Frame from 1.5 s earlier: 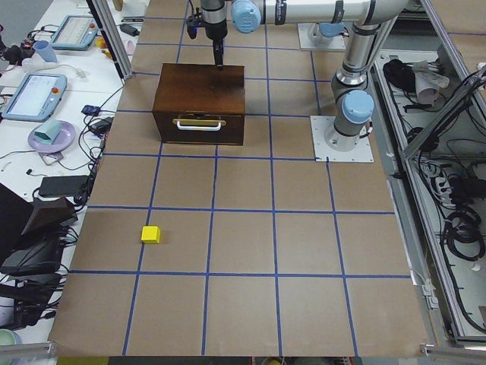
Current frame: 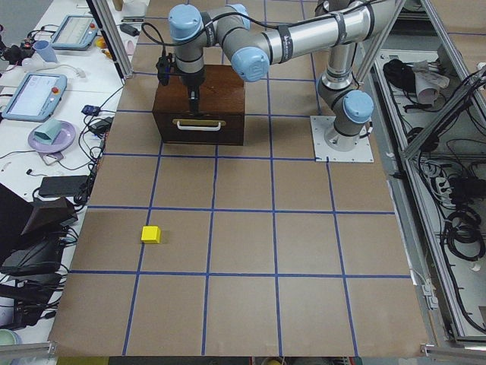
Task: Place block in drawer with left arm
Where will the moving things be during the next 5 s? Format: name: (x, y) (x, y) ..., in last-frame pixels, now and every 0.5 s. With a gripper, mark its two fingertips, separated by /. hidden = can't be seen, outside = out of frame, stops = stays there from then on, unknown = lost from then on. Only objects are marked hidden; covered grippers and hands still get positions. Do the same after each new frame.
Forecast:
wooden drawer with white handle: (199, 116) (199, 116) (199, 116) (199, 116) (199, 116) (199, 116) (199, 118) (199, 120) (199, 122) (198, 125) (198, 127)
robot's left gripper: (196, 115)/(196, 94) (189, 135)/(192, 113) (191, 143)/(194, 121) (196, 147)/(199, 125) (198, 149)/(200, 128) (196, 151)/(199, 130) (193, 152)/(197, 131) (190, 154)/(196, 133) (190, 159)/(195, 138) (187, 162)/(193, 141) (184, 163)/(191, 142)

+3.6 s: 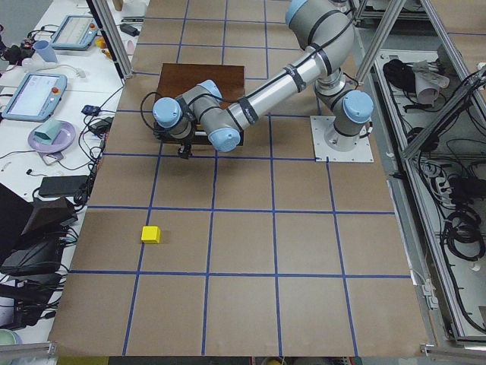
wooden drawer with white handle: (199, 120) (199, 123) (198, 125) (198, 128) (198, 131) (197, 134) stops
robot's left gripper: (190, 154)/(195, 134) (190, 160)/(195, 139) (186, 162)/(193, 141) (183, 164)/(190, 143) (181, 167)/(189, 147) (178, 172)/(187, 151) (177, 177)/(187, 157) (174, 177)/(184, 156) (162, 194)/(172, 172) (152, 221)/(161, 198) (151, 240)/(158, 217)

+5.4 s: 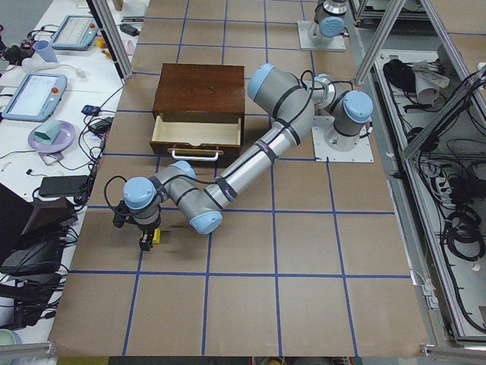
yellow block: (151, 235) (150, 235) (148, 235) (148, 224) (151, 179) (157, 145) (169, 136) (181, 128) (187, 130) (191, 133) (191, 133)
robot's left gripper: (151, 245)/(157, 222) (150, 248)/(156, 226) (151, 245)/(155, 230) (149, 236)/(153, 223) (151, 190)/(155, 176) (164, 133)/(166, 121) (181, 127)/(182, 114) (186, 133)/(187, 121) (189, 139)/(189, 127) (194, 135)/(194, 114) (190, 112)/(193, 92)

